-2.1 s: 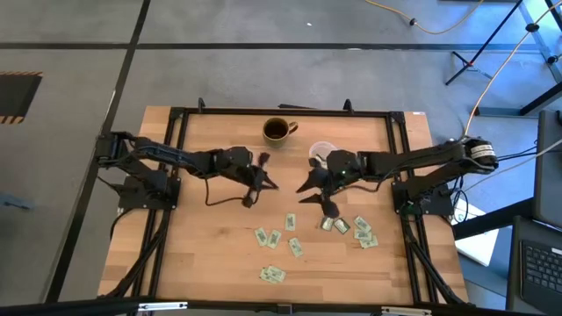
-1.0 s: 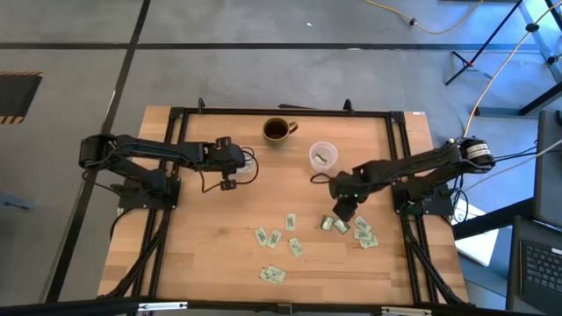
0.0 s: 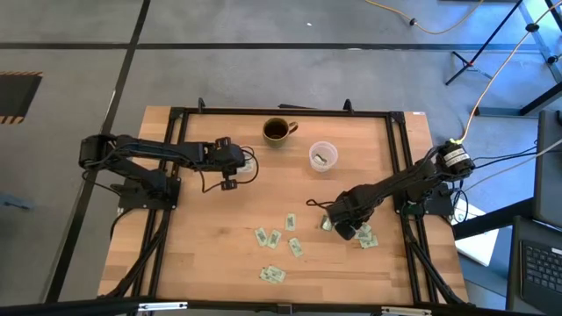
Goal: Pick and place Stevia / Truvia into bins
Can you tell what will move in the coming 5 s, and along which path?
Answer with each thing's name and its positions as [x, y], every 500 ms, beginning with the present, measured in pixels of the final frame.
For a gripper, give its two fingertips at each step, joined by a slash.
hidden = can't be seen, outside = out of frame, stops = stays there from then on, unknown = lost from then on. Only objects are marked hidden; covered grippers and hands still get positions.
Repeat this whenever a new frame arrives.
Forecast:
light green sweetener packet: [363, 225] [364, 225] [351, 220] [308, 205] [279, 197] [273, 194] [271, 190] [267, 194] hidden [243, 164] [245, 163]
robot's left gripper: [237, 163]/[238, 166] [237, 163]/[238, 166] [240, 163]/[240, 166] [271, 180]/[269, 185] [276, 189]/[272, 197] [277, 189]/[274, 196] [276, 192]/[275, 195] [272, 197]/[272, 198] [238, 165]/[238, 165] [233, 158]/[233, 160] [236, 168]/[237, 172]
robot's right gripper: [357, 224]/[361, 219] [362, 225]/[364, 223] [349, 221]/[350, 220] [298, 210]/[298, 210] [277, 196]/[277, 195] [274, 198]/[273, 197] [271, 188]/[270, 187] [281, 191]/[280, 183] [314, 214]/[317, 206] [323, 217]/[328, 210] [336, 218]/[343, 212]

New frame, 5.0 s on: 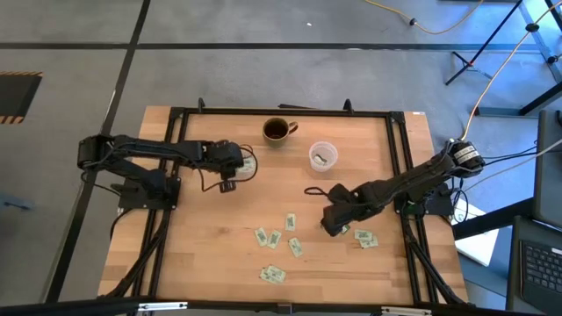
robot's left gripper: [236, 168]/[237, 172] [247, 185]/[247, 189] [249, 190]/[249, 194] [253, 193]/[253, 197] stops
robot's right gripper: [336, 218]/[343, 212] [351, 233]/[357, 227] [351, 234]/[356, 229] [349, 231]/[353, 226] [349, 229]/[353, 224] [347, 230]/[351, 226] [345, 231]/[349, 227] [344, 230]/[347, 227] [346, 229]/[346, 229] [354, 216]/[354, 216] [337, 168]/[337, 168]

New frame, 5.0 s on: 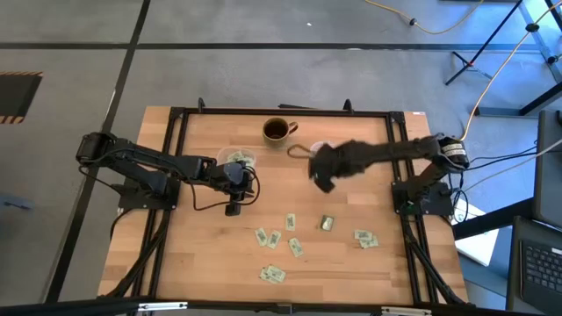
robot's right gripper: [336, 166]/[336, 166] [329, 158]/[329, 158] [326, 157]/[327, 157] [327, 157]/[330, 154] [323, 194]/[326, 190] [322, 213]/[324, 208] [324, 219]/[326, 215] [324, 220]/[326, 216] [325, 219]/[325, 219] [322, 205]/[322, 205] [327, 159]/[327, 158]

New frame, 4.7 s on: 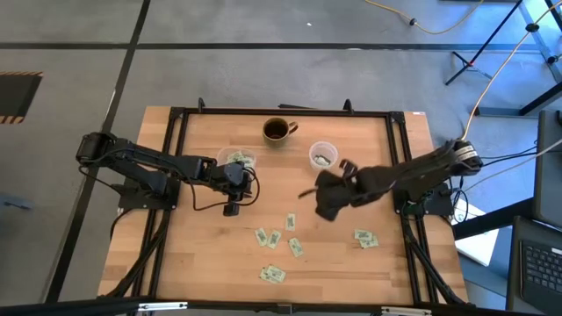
robot's right gripper: [325, 187]/[325, 187] [326, 150]/[326, 149] [325, 151]/[325, 150] [324, 153]/[326, 151] [339, 177]/[343, 172] [356, 227]/[360, 222] [359, 236]/[362, 231] [359, 235]/[360, 232] [360, 233]/[360, 233] [358, 233]/[358, 233] [363, 235]/[366, 231]

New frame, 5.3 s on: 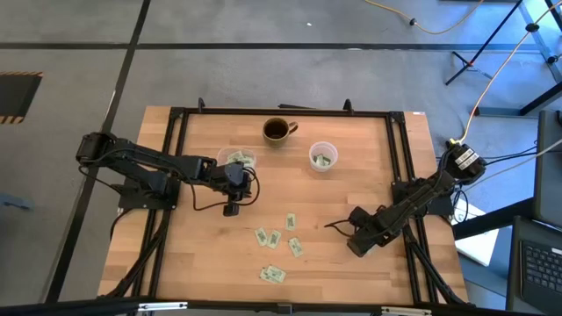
light green sweetener packet: hidden hidden hidden hidden [299, 233] [293, 221] [290, 218] [289, 216] stops
robot's left gripper: [251, 194]/[250, 196] [251, 194]/[250, 196] [251, 194]/[250, 197] [252, 194]/[251, 196] [266, 208]/[264, 212] [272, 212]/[267, 220] [279, 207]/[275, 214] [282, 207]/[278, 215] [281, 209]/[277, 216] stops
robot's right gripper: [364, 233]/[368, 229] [365, 233]/[367, 231] [363, 234]/[363, 233] [353, 238]/[353, 237] [303, 236]/[303, 235] [289, 220]/[288, 219] [286, 221]/[286, 220] [285, 217]/[285, 216] stops

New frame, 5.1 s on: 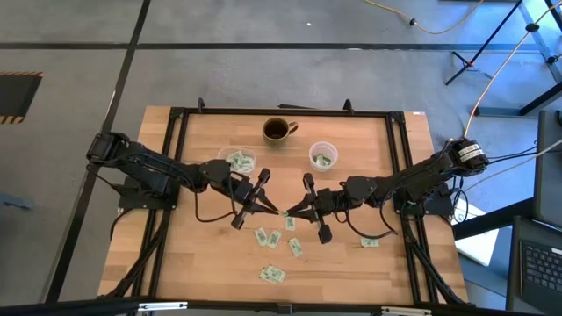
light green sweetener packet: [286, 213] [286, 215] hidden hidden hidden [243, 164] stops
robot's left gripper: [279, 212]/[279, 213] [279, 213]/[279, 214] [275, 195]/[275, 195] [236, 153]/[236, 153] [234, 161]/[234, 161] [237, 164]/[237, 168] [239, 169]/[240, 174] [254, 186]/[253, 192] stops
robot's right gripper: [285, 214]/[284, 213] [287, 222]/[285, 214] [293, 228]/[290, 219] [304, 250]/[300, 241] [304, 250]/[301, 241] [304, 249]/[302, 241] [325, 243]/[327, 236] [356, 246]/[360, 242] [359, 244]/[362, 240] stops

